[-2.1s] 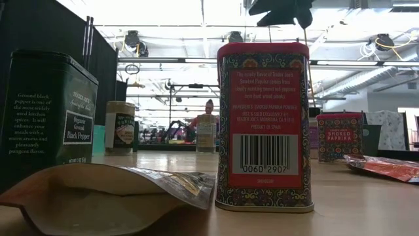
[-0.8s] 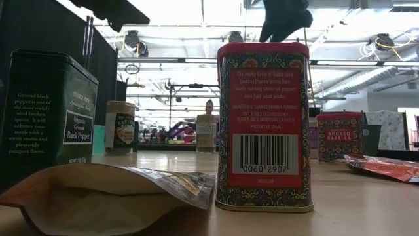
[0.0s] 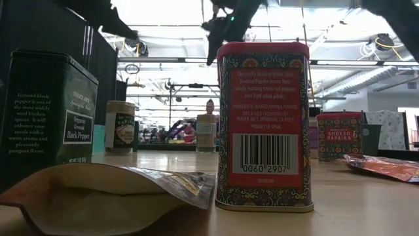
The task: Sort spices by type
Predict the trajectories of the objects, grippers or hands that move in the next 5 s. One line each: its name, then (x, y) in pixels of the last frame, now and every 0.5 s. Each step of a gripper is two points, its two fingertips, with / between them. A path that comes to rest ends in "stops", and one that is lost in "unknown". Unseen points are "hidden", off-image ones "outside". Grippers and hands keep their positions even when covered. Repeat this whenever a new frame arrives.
clear jar of tan spice: (206, 134) (206, 134) (206, 134) (206, 134) (206, 134) (210, 122) (232, 71) (278, 49) (299, 60) (326, 91) (330, 108)
robot's right gripper: (208, 66)/(222, 72) (198, 94)/(216, 99) (193, 110)/(211, 113) (194, 123)/(213, 125) (197, 125)/(212, 127) (200, 118)/(213, 119) (226, 56)/(238, 61) (268, 40)/(280, 44) (284, 55)/(296, 58) (315, 87)/(331, 89) (322, 102)/(338, 102)

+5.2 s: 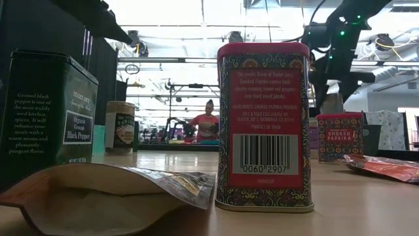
clear jar of tan spice: (332, 114) (331, 122) (331, 127) (331, 129) hidden hidden hidden hidden hidden hidden hidden
robot's right gripper: (320, 108)/(336, 108) (316, 115)/(332, 116) (318, 118)/(334, 118) (316, 117)/(333, 118) (316, 118)/(334, 119) (315, 116)/(334, 117) (312, 88)/(326, 94) (364, 102)/(364, 102) (385, 127)/(385, 127) (384, 130)/(384, 130) (383, 130)/(383, 130)

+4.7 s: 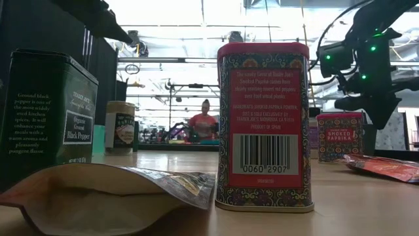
robot's left gripper: (130, 37)/(130, 38) (133, 37)/(134, 37) (149, 20)/(149, 19) (153, 27)/(153, 26) (140, 42)/(140, 42) (78, 94)/(78, 94) (80, 117)/(80, 117) (74, 132)/(75, 132) (67, 134)/(75, 137) (57, 149)/(66, 151) (62, 148)/(71, 150)
robot's right gripper: (382, 129)/(382, 129) (378, 130)/(378, 130) (329, 110)/(329, 110) (302, 73)/(302, 73) (298, 60)/(298, 60) stops

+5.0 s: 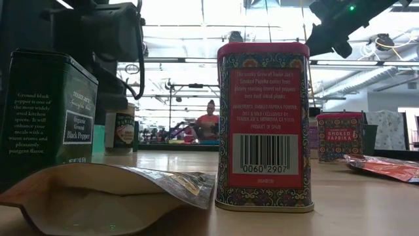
robot's left gripper: (62, 148)/(71, 150) (64, 159)/(72, 161) (65, 160)/(75, 163) (66, 159)/(77, 163) (73, 156)/(74, 156) (97, 94)/(97, 94) (121, 62)/(121, 62) (97, 75)/(98, 75) (98, 81)/(98, 81) (99, 94)/(100, 94) (93, 102)/(93, 102)

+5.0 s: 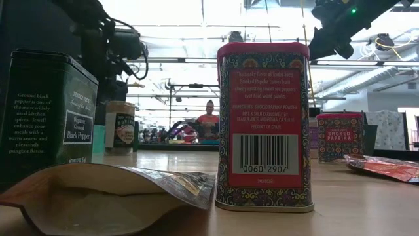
robot's left gripper: (93, 102)/(93, 102) (100, 103)/(102, 104) (101, 95)/(106, 97) (128, 66)/(132, 65) (135, 41)/(138, 40) (135, 15)/(137, 12) (135, 15)/(136, 12) (134, 16)/(136, 13) stops
robot's right gripper: (299, 61)/(299, 61) (300, 62)/(300, 62) (299, 61)/(299, 61) (297, 52)/(297, 52) (292, 33)/(292, 33) (288, 30)/(288, 30) (352, 53)/(352, 55) (334, 78)/(337, 83) (335, 93)/(335, 94) (346, 128)/(344, 122) (354, 139)/(351, 135)

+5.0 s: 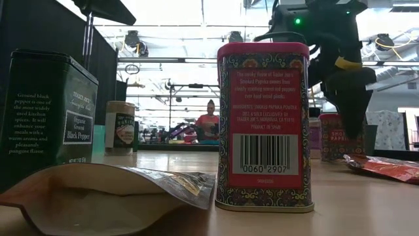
red smoked paprika tin: (342, 137) (331, 103) (390, 37) hidden hidden hidden hidden hidden hidden hidden hidden
robot's right gripper: (353, 138)/(351, 135) (339, 96)/(336, 96) outside/(402, 40) outside outside outside outside outside outside outside outside

